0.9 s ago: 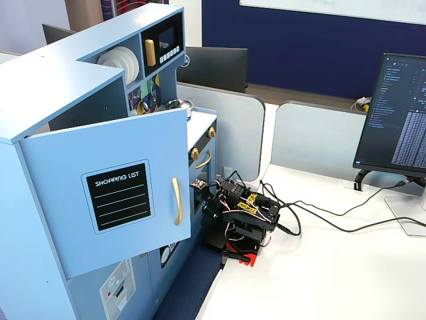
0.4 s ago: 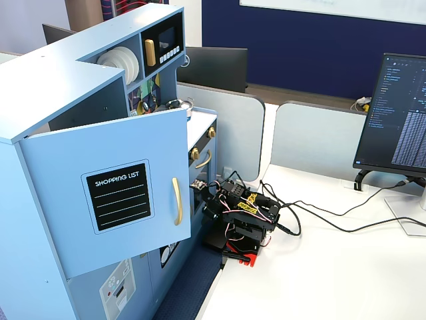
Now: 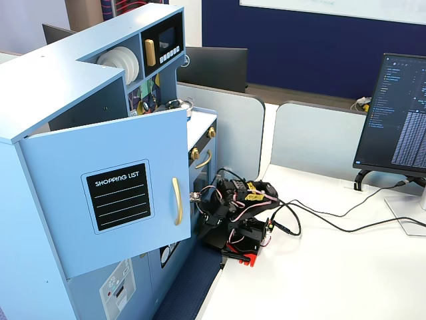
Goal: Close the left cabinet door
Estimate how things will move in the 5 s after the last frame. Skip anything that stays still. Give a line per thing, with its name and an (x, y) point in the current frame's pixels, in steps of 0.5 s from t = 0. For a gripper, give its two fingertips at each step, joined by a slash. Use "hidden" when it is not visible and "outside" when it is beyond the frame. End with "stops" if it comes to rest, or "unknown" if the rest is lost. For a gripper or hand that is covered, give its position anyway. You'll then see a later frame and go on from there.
light blue cabinet door with shopping list panel: (114, 189) (114, 189) (114, 189) (114, 188) (103, 179) (87, 173) stops
black robot gripper: (194, 233)/(198, 239) (214, 259)/(222, 264) (196, 268)/(206, 272) (180, 258)/(188, 264) (149, 229)/(156, 236) (136, 206)/(138, 213) (142, 203)/(144, 210) (171, 213)/(172, 219) (196, 221)/(198, 224) (200, 222)/(202, 225) (200, 222)/(202, 225)

